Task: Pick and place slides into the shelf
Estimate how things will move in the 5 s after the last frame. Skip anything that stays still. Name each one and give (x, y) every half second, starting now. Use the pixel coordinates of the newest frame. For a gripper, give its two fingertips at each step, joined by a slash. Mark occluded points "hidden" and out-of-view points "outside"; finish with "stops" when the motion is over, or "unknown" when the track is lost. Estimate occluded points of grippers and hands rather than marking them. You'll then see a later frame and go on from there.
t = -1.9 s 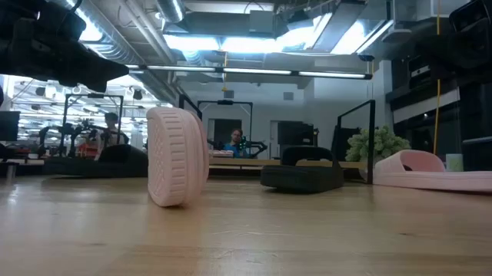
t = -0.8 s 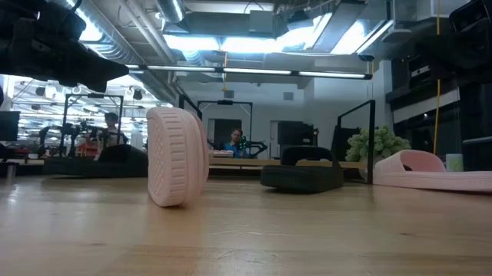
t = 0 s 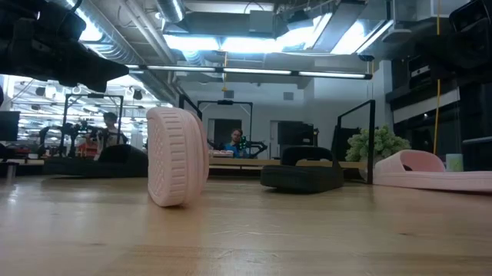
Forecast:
robot's left gripper: (128, 71)/(127, 71) (127, 71)/(127, 71) (127, 71)/(127, 71) (127, 71)/(127, 71) (127, 71)/(127, 71) (127, 71)/(127, 71) (127, 70)/(127, 70) (108, 53)/(108, 53) (127, 66)/(127, 66) (128, 34)/(128, 34) (131, 37)/(131, 37)
robot's right gripper: (422, 46)/(418, 48) (422, 46)/(418, 48) (422, 46)/(418, 48) (422, 46)/(418, 48) (422, 45)/(418, 47) (422, 45)/(418, 47) (420, 46)/(416, 48) (420, 46)/(416, 49) (407, 58)/(404, 61) (407, 23)/(404, 26) (388, 40)/(387, 41)

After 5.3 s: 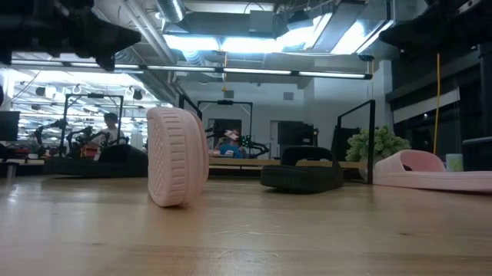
robot's left gripper: (143, 38)/(142, 38) (157, 51)/(157, 51) (160, 46)/(160, 46) (161, 48)/(161, 48) (162, 49)/(162, 49) (162, 52)/(162, 52) (162, 54)/(162, 54) (162, 54)/(162, 54) (160, 60)/(160, 60) (157, 70)/(157, 70) (157, 70)/(157, 70)
robot's right gripper: (381, 39)/(380, 40) (384, 53)/(384, 53) (386, 34)/(386, 34) (401, 70)/(400, 71) (429, 89)/(428, 89) (421, 99)/(421, 99) (406, 96)/(406, 96) (400, 98)/(399, 97) (416, 112)/(412, 110) (415, 127)/(411, 124) (424, 138)/(419, 134)

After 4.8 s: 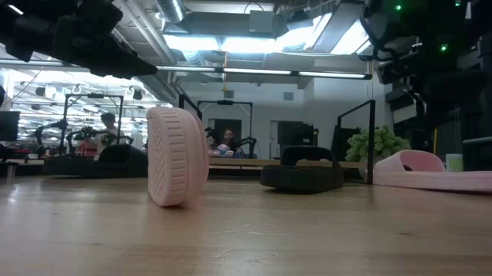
pink slide sandal: (435, 173) (435, 173) (435, 173) (435, 173) (435, 173) (435, 172) (439, 167) (444, 140) (432, 104) (389, 81) (351, 68)
robot's right gripper: (430, 138)/(425, 134) (417, 139)/(413, 135) (417, 149)/(413, 145) (420, 156)/(415, 152) (416, 161)/(412, 157) (414, 159)/(414, 158) (423, 150)/(423, 149) (428, 124)/(428, 124) (408, 91)/(408, 91) (375, 69)/(375, 69) (348, 60)/(348, 60)

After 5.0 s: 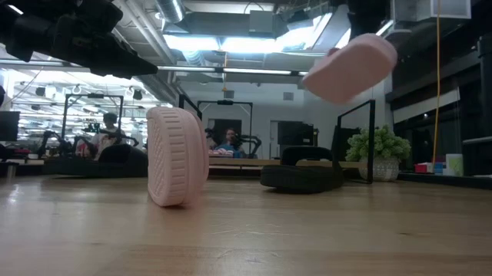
pink slide sandal: (351, 68) (329, 79) (314, 91) (320, 105) (326, 110) (329, 121) (331, 129) (332, 132) (333, 136) stops
robot's right gripper: (348, 60)/(348, 60) (329, 66)/(329, 66) (322, 81)/(322, 81) (324, 93)/(324, 93) (327, 97)/(327, 97) (332, 111)/(332, 111) (328, 113)/(328, 113) (326, 113)/(326, 113) (332, 123)/(332, 123) stops

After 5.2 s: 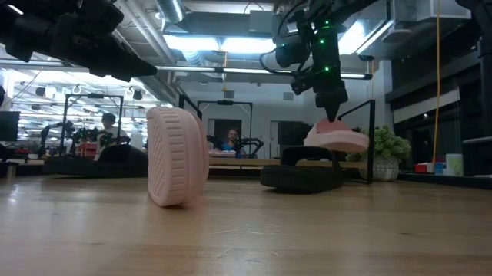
pink slide sandal: (336, 137) (343, 147) (341, 147) stops
robot's right gripper: (333, 123)/(333, 123) (337, 134)/(337, 134) (336, 134)/(336, 134) (334, 134)/(334, 134) (335, 135)/(335, 135) (335, 135)/(335, 134) (335, 135)/(335, 133) (335, 136)/(334, 133) (328, 125)/(328, 121) (321, 100)/(322, 97) (329, 91)/(329, 91)

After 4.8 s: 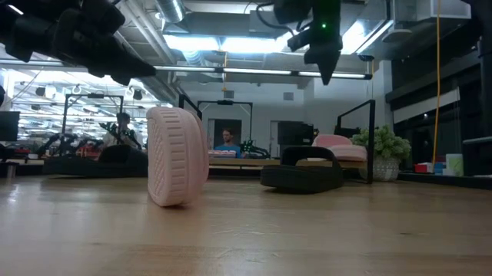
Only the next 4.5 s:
robot's left gripper: (156, 72)/(156, 72) (153, 79)/(153, 79) (156, 72)/(156, 72) (159, 67)/(159, 67) (168, 59)/(168, 59) (190, 43)/(190, 43) (198, 23)/(198, 23) (205, 33)/(205, 33) (224, 32)/(224, 32) (228, 26)/(228, 26)
robot's right gripper: (328, 87)/(328, 86) (323, 98)/(323, 98) (312, 91)/(312, 91) (307, 83)/(307, 83) (315, 72)/(315, 72) (323, 71)/(323, 71) (322, 86)/(322, 86) (354, 45)/(354, 45) (371, 60)/(370, 60) (380, 78)/(379, 79)

